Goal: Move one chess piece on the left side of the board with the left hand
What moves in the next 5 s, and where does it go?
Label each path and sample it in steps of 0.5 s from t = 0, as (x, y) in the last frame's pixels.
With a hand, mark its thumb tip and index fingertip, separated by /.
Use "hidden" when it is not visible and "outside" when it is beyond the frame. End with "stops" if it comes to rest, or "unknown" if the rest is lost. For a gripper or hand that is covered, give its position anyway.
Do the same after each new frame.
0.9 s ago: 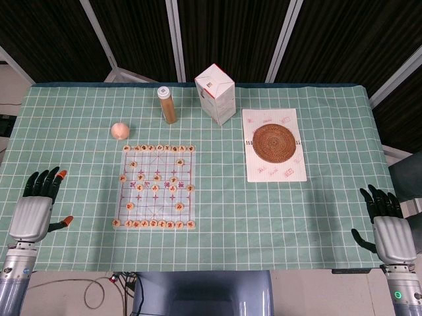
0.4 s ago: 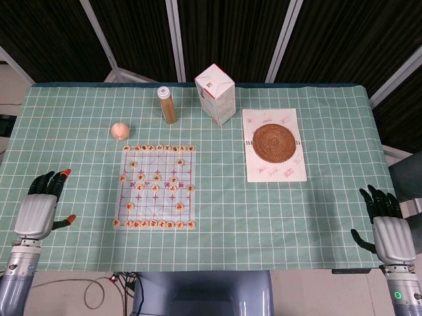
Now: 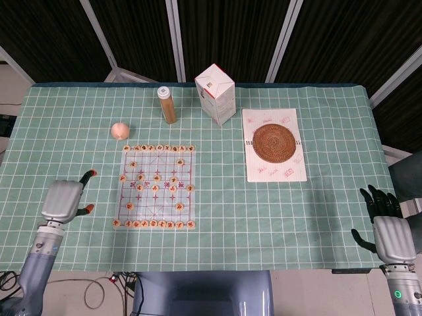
round wooden chess piece: (139, 188) (139, 188) (139, 188) (139, 188) (139, 188) (139, 188) (139, 187) (140, 185) (139, 179) stops
left robot hand: (93, 205)/(96, 173) (116, 197)/(120, 176) (128, 193)/(132, 179) (133, 194)/(137, 180) (136, 194)/(140, 181) (138, 194)/(141, 183) (138, 192)/(141, 183) (139, 189)/(142, 180) (138, 184)/(141, 174) stops

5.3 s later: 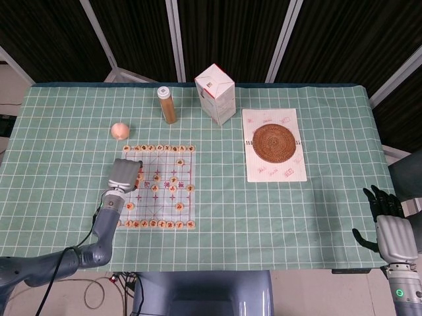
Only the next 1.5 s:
left robot hand: (138, 181)/(140, 172) (138, 184)/(141, 170) (138, 184)/(143, 157) (109, 184)/(109, 143)

